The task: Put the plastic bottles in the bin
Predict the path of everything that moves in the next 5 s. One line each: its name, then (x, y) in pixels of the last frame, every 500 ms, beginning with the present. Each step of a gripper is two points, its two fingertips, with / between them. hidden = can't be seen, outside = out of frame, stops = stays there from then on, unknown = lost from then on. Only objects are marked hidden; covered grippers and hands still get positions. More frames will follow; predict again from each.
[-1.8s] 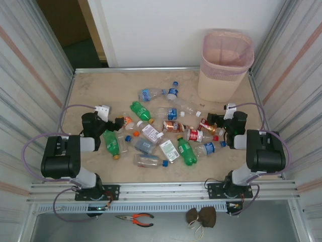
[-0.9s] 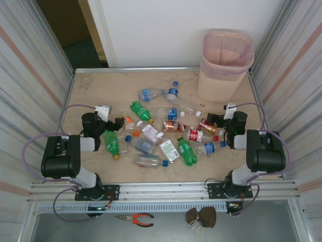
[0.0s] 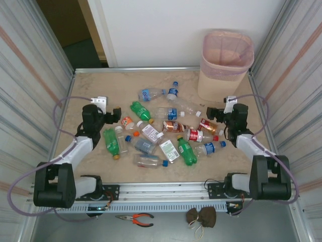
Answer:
green plastic bottle: (112, 143) (112, 143) (112, 143) (110, 145) (113, 136) (116, 124) (119, 113) (152, 105) (158, 106) (165, 106) (172, 96)
robot's left gripper: (100, 107)/(118, 108) (98, 124)/(114, 121) (100, 142)/(113, 136) (104, 148)/(116, 142) (107, 151)/(117, 146) (106, 145)/(115, 141) (119, 117)/(127, 117) (152, 107)/(155, 117) (164, 107)/(166, 118) (164, 108)/(165, 120) (157, 102)/(161, 120)
robot's right gripper: (210, 107)/(227, 107) (204, 112)/(220, 113) (199, 114)/(215, 114) (198, 115)/(214, 115) (196, 117)/(212, 117) (193, 112)/(210, 111) (179, 108)/(192, 103) (167, 107)/(174, 94) (161, 114)/(164, 99) (161, 110)/(163, 101) (164, 103)/(168, 95)

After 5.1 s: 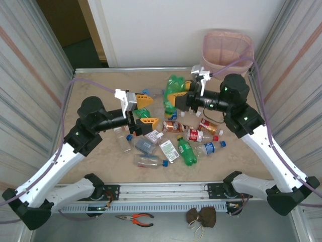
green plastic bottle: (173, 94) (212, 54) (223, 39) (219, 49) (215, 60) hidden hidden hidden hidden hidden hidden
robot's left gripper: (153, 102)/(159, 120) (146, 101)/(155, 117) (143, 99)/(153, 111) (145, 103)/(154, 113) (145, 103)/(154, 113) (143, 107)/(152, 116) (139, 111)/(149, 117) (122, 124)/(136, 123) (116, 141)/(129, 138) (119, 152)/(131, 147) (121, 152)/(128, 149)
robot's right gripper: (170, 95)/(173, 88) (211, 48)/(218, 48) (222, 33)/(230, 36) (215, 46)/(221, 49) (209, 64)/(215, 66) (205, 72)/(214, 74) (206, 66)/(217, 70) (218, 55)/(231, 57) (212, 66)/(226, 68) (213, 69)/(226, 71) (211, 71)/(224, 73)

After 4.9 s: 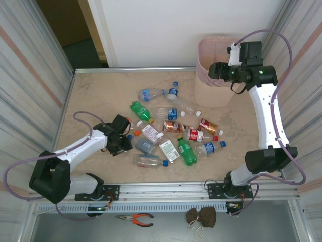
clear bottle with white-green label: (121, 140) (118, 138) (131, 120) (142, 103) (145, 98) (146, 97) (155, 90) (182, 70) (219, 45) (227, 49) (224, 59)
robot's left gripper: (121, 152)/(129, 149) (117, 150)/(124, 148) (126, 129)/(132, 129) (140, 118)/(145, 119) (144, 111)/(148, 113) (144, 110)/(149, 113) (141, 108)/(149, 113) (139, 107)/(148, 112) (138, 106)/(148, 110) stops
robot's right gripper: (212, 71)/(225, 73) (209, 76)/(221, 77) (187, 86)/(200, 86) (159, 97)/(173, 94) (137, 101)/(153, 96) (138, 99)/(151, 96) (141, 97)/(152, 95) (174, 68)/(186, 69) (216, 38)/(229, 40) (222, 49)/(234, 49) (214, 70)/(224, 71)

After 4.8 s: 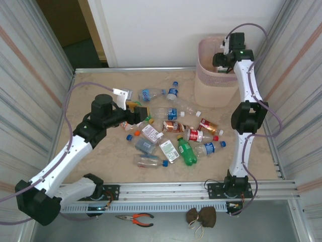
clear bottle with colourful blue label: (151, 94) (151, 94) (151, 94) (151, 94) (151, 94) (151, 94) (152, 92) (154, 91) (155, 86) (156, 77) (156, 68)
robot's left gripper: (139, 106)/(149, 109) (137, 105)/(147, 109) (136, 110)/(147, 112) (140, 101)/(150, 106) (144, 90)/(152, 98) (145, 90)/(151, 102) (144, 90)/(150, 102) (147, 89)/(151, 98) (149, 91)/(152, 97) (148, 86)/(151, 92) (151, 73)/(155, 77)
robot's right gripper: (217, 62)/(227, 62) (212, 80)/(222, 80) (210, 80)/(223, 81) (215, 68)/(229, 69) (223, 54)/(240, 56) (226, 66)/(243, 67) (219, 73)/(237, 73) (218, 73)/(236, 73) (217, 73)/(234, 73) (213, 73)/(230, 73) (194, 71)/(207, 75)

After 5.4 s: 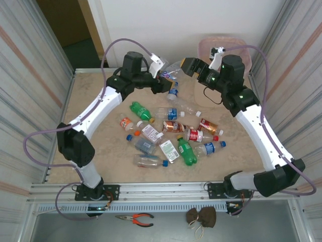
clear bottle with colourful blue label: (172, 72) (178, 73) (179, 69) (180, 69) (196, 58) (216, 46) (223, 52) (224, 64) hidden hidden hidden
robot's left gripper: (170, 78)/(174, 83) (176, 80)/(181, 86) (176, 77)/(182, 81) (175, 77)/(182, 83) (168, 78)/(176, 86) (159, 84)/(168, 92) (152, 89)/(161, 96) (149, 94)/(158, 100) (149, 95)/(158, 101) (149, 95)/(158, 101) (155, 96)/(164, 100)
robot's right gripper: (183, 62)/(194, 69) (179, 65)/(188, 74) (175, 67)/(183, 75) (176, 67)/(182, 75) (193, 55)/(200, 62) (213, 39)/(225, 43) (219, 55)/(231, 55) (219, 73)/(231, 73) (216, 82)/(230, 81) (217, 77)/(231, 76) (222, 58)/(239, 58)

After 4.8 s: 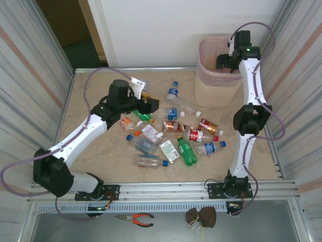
Pepsi bottle with blue cap: (173, 93) (173, 93) (173, 92) (172, 92) (171, 92) (165, 92) (164, 90) (164, 76) (172, 73) (179, 77) (181, 78)
robot's left gripper: (151, 98)/(160, 102) (162, 89)/(171, 92) (168, 87)/(177, 91) (168, 90)/(177, 94) (165, 93)/(172, 96) (159, 97)/(167, 100) (158, 98)/(165, 101) (159, 81)/(167, 85) (168, 79)/(175, 86) (175, 85)/(181, 92) (176, 84)/(181, 92)
robot's right gripper: (220, 65)/(236, 65) (223, 58)/(240, 58) (227, 67)/(246, 67) (227, 76)/(245, 76) (226, 76)/(245, 77) (223, 77)/(242, 77) (219, 76)/(237, 77) (202, 76)/(217, 78) (191, 66)/(202, 71) (189, 60)/(194, 66) (190, 61)/(193, 64)

